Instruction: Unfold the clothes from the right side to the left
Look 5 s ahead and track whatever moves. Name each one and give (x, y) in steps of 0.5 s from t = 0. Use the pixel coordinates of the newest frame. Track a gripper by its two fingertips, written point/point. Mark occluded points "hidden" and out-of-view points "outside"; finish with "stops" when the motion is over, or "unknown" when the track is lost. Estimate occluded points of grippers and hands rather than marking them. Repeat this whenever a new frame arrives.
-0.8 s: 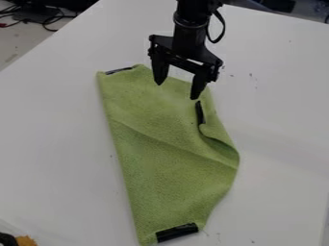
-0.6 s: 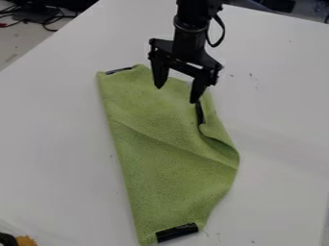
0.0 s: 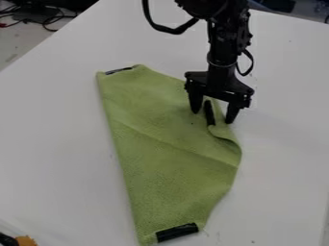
green cloth with black tape: (168, 148) (170, 145) (171, 144) (171, 144) (171, 144) (171, 144) (171, 144) (170, 138) (161, 132) (138, 130) (114, 132)
black robot gripper: (195, 113)/(228, 123) (199, 110)/(229, 120) (200, 103)/(232, 114) (203, 93)/(230, 104) (212, 100)/(224, 104) (206, 104)/(224, 110) (200, 108)/(224, 117) (194, 82)/(210, 87) (154, 62)/(166, 63) (73, 59)/(84, 60) (21, 94)/(33, 98)

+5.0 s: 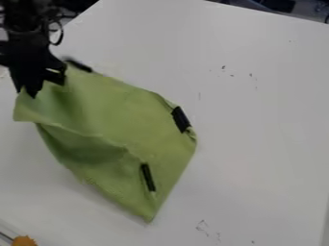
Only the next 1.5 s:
green cloth with black tape: (114, 132) (111, 137) (107, 140) (106, 141)
black robot gripper: (21, 94)/(33, 98) (17, 133)/(32, 136) (5, 133)/(22, 142) (0, 107)/(28, 119)

